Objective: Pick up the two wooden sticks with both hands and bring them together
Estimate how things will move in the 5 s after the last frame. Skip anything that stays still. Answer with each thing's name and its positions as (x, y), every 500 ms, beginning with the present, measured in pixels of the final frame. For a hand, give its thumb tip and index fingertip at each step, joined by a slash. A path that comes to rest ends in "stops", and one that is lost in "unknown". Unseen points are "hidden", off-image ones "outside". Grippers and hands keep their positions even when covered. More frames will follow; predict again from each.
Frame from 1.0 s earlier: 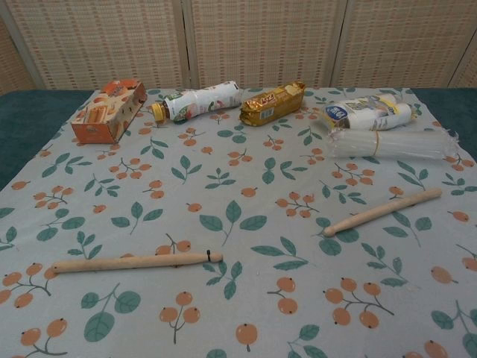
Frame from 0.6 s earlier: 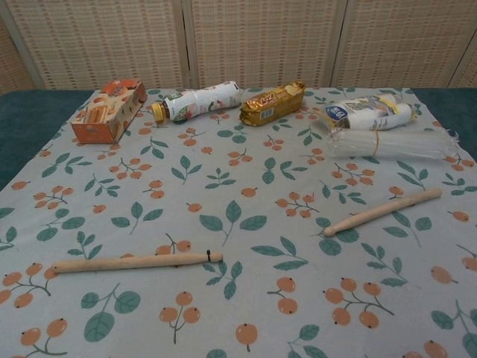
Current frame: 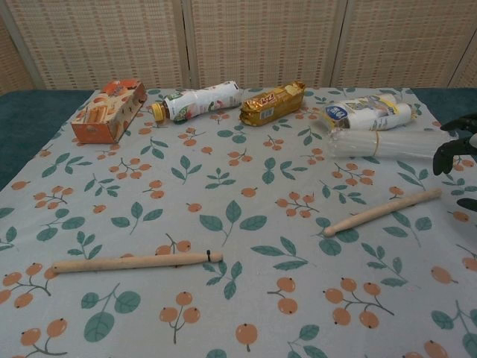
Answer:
plain wooden drumstick: (383, 212) (383, 212) (386, 213) (387, 213) (385, 180) (396, 118) (412, 88) (419, 88) (420, 88) (420, 93) (392, 113)
wooden drumstick with black band: (137, 262) (137, 262) (137, 262) (137, 262) (137, 262) (137, 262) (137, 262) (137, 262) (137, 260) (135, 245) (132, 178)
left robot hand: outside outside outside outside outside (48, 265)/(82, 222) (78, 269)/(100, 236) (90, 273)/(95, 255) (95, 274)/(91, 261) (96, 261)/(89, 249) (95, 201)/(89, 189)
right robot hand: (458, 202)/(437, 174) (400, 217)/(384, 196) (397, 216)/(391, 204) (396, 216)/(392, 204) (398, 186)/(392, 173) (408, 130)/(405, 115) (423, 101)/(421, 87) (430, 101)/(428, 88) (431, 100)/(429, 87) (431, 107)/(429, 93) (402, 128)/(402, 114)

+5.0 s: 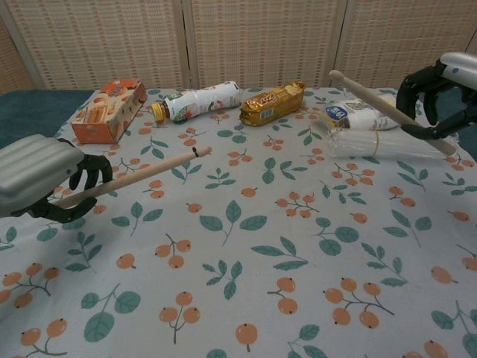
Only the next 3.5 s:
plain wooden drumstick: (392, 113) (329, 115) (276, 111) (258, 110) (258, 106) (292, 122) (341, 165) (360, 193)
wooden drumstick with black band: (132, 178) (154, 138) (177, 98) (200, 104) (204, 106) (174, 119) (129, 166) (122, 198)
left robot hand: (95, 201)/(89, 189) (118, 163)/(110, 154) (138, 128)/(130, 119) (163, 131)/(155, 122) (169, 131)/(160, 123) (139, 143)/(131, 134) (90, 177)/(92, 163) (77, 195)/(93, 173)
right robot hand: (402, 128)/(402, 114) (340, 136)/(344, 127) (288, 131)/(291, 123) (268, 131)/(273, 123) (268, 128)/(272, 120) (302, 139)/(303, 130) (357, 173)/(343, 153) (379, 196)/(351, 166)

